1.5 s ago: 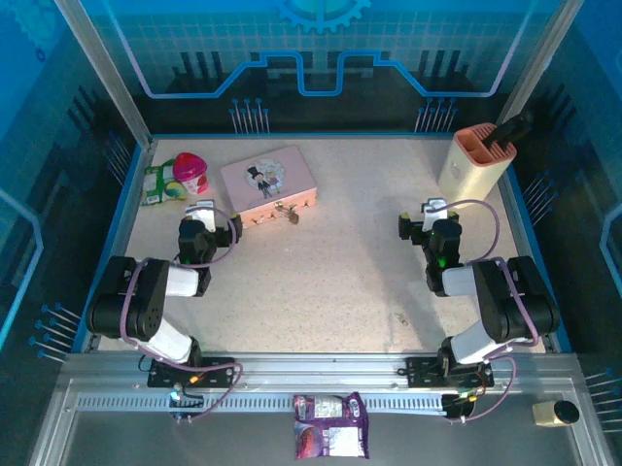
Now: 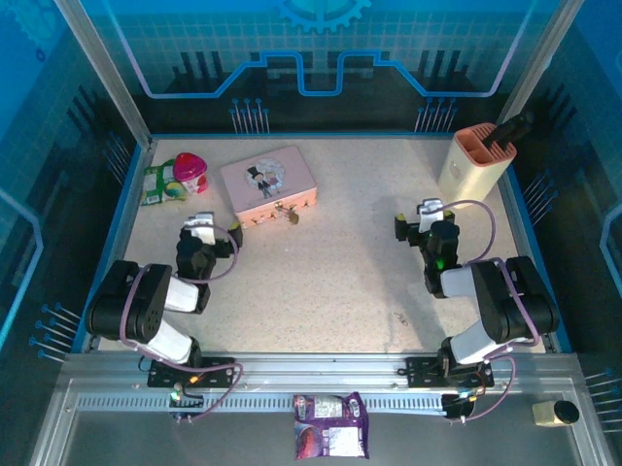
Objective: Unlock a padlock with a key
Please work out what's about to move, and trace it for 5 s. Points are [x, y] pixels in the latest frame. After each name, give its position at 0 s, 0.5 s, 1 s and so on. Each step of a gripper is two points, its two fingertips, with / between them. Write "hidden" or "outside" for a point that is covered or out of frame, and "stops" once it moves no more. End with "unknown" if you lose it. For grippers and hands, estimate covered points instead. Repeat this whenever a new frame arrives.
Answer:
small metal key: [400, 318] [400, 318] [400, 318] [400, 318] [400, 318] hidden hidden hidden hidden hidden [363, 290]
robot's left gripper: [197, 223]/[230, 222] [194, 203]/[232, 204] [209, 212]/[238, 200] [241, 233]/[267, 228] [275, 260]/[304, 269] stops
robot's right gripper: [406, 214]/[440, 213] [397, 215]/[433, 208] [399, 220]/[432, 217] [400, 245]/[432, 250] [394, 287]/[420, 293] [407, 309]/[420, 314] [403, 315]/[413, 320] [402, 316]/[409, 320] [401, 316]/[405, 318] [393, 311]/[394, 311] [375, 296]/[375, 296]

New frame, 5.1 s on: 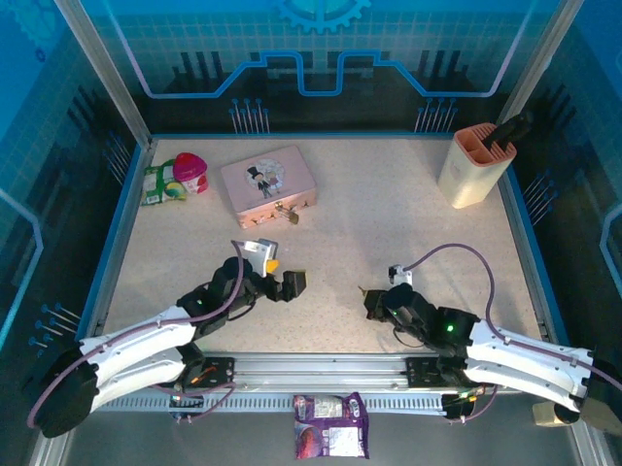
small metal key: [363, 290] [346, 284] [333, 280] [331, 282] [330, 282] [329, 282] [331, 263] [335, 257] stops
robot's left gripper: [276, 259]/[303, 268] [313, 262]/[329, 270] [324, 268]/[335, 274] [327, 270]/[331, 272] [329, 271]/[329, 271] [329, 269]/[329, 269] [327, 249]/[327, 250] [333, 243]/[333, 243] stops
robot's right gripper: [369, 292]/[369, 292] [345, 283]/[345, 283] [341, 281]/[341, 281] [337, 285]/[337, 285] [336, 285]/[337, 285] [335, 284]/[339, 283] [346, 262]/[353, 260] [337, 258]/[341, 258] stops

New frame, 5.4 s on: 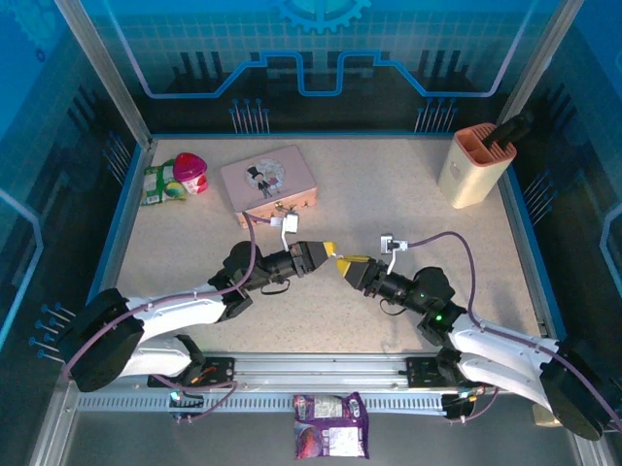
small metal key: [336, 255] [338, 257] [338, 264] [338, 275] [342, 283] stops
brass padlock: [291, 216] [291, 216] [291, 216] [291, 216] hidden hidden hidden hidden hidden [311, 270] [310, 266]
pink tin box: [269, 185] [269, 185] [269, 185] [269, 185] [269, 185] [269, 185] [271, 187] [277, 201] [291, 215] [308, 228] [308, 228]
robot's left gripper: [334, 240]/[334, 240] [333, 241]/[333, 241] [318, 240]/[324, 240] [272, 239]/[294, 236] [279, 233]/[298, 226] [283, 214]/[295, 208] [287, 212]/[289, 211] [295, 232]/[297, 231] [314, 260]/[317, 261] [304, 273]/[315, 276] [308, 267]/[319, 269]
robot's right gripper: [340, 259]/[342, 257] [339, 259]/[340, 258] [337, 261]/[337, 261] [345, 275]/[345, 275] [348, 286]/[348, 286] [354, 289]/[354, 289] [354, 289]/[355, 289] [358, 291]/[358, 290] [358, 290]/[359, 290] [357, 288]/[357, 288] [353, 287]/[354, 287]

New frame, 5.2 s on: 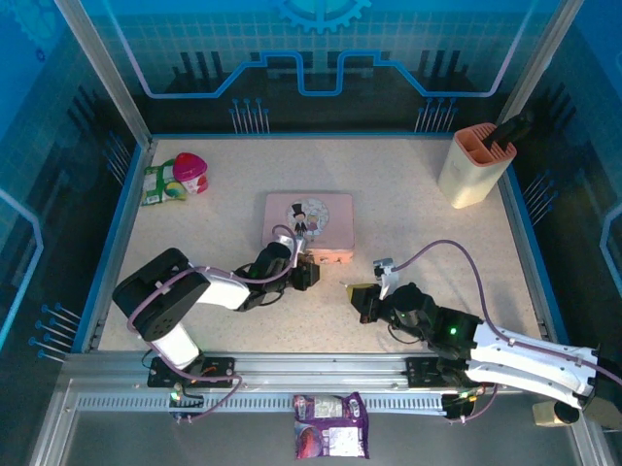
small metal key: [345, 284] [348, 287] [347, 290] [335, 295] [323, 295] [320, 290] [321, 288] stops
robot's right gripper: [352, 286]/[353, 286] [353, 288]/[353, 288] [353, 295]/[354, 295] [340, 298]/[341, 298] [323, 299]/[323, 299] [325, 292]/[325, 292] stops

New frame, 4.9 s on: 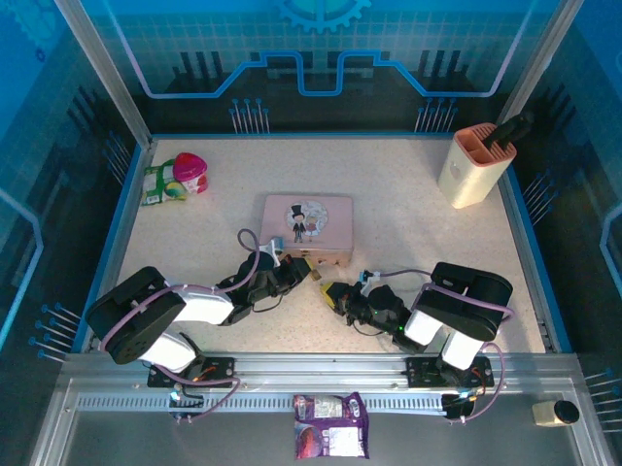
robot's left gripper: [310, 262]/[311, 261] [311, 263]/[311, 263] [310, 262]/[310, 262] [310, 260]/[310, 260] [309, 256]/[309, 256] [308, 256]/[308, 255] [308, 255]/[308, 254] [308, 253]/[308, 253] [307, 260]/[308, 260] [303, 271]/[309, 267] [299, 275]/[309, 269]
robot's right gripper: [325, 287]/[325, 287] [325, 287]/[325, 288] [324, 286]/[324, 286] [325, 282]/[325, 282] [324, 278]/[324, 278] [324, 276]/[324, 276] [324, 275]/[324, 275] [323, 273]/[323, 273] [327, 278]/[326, 278] [327, 279]/[327, 280] [321, 283]/[321, 283]

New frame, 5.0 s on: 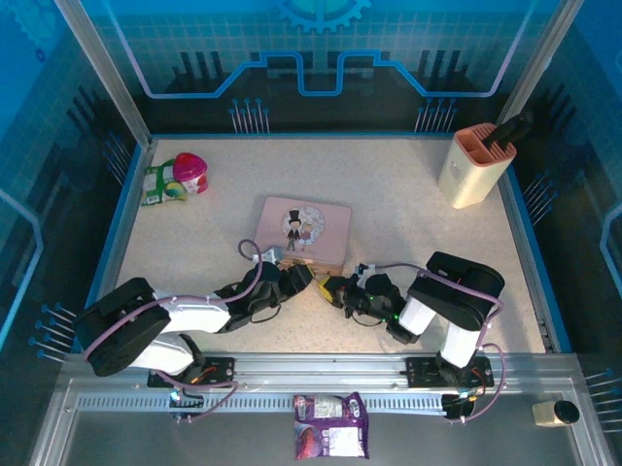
robot's left gripper: [299, 275]/[309, 269] [301, 272]/[307, 268] [305, 269]/[307, 268] [310, 262]/[311, 261] [310, 260]/[311, 259] [310, 260]/[311, 259] [310, 261]/[312, 259] [315, 262]/[317, 261] [310, 269]/[312, 267] [307, 268]/[310, 267] [305, 269]/[307, 267]
robot's right gripper: [321, 282]/[321, 283] [317, 288]/[317, 288] [317, 288]/[317, 288] [319, 278]/[319, 278] [319, 277]/[319, 277] [319, 275]/[319, 276] [320, 276]/[320, 276] [326, 261]/[330, 275] [349, 268]/[365, 266] [330, 307]/[347, 288] [307, 297]/[321, 283]

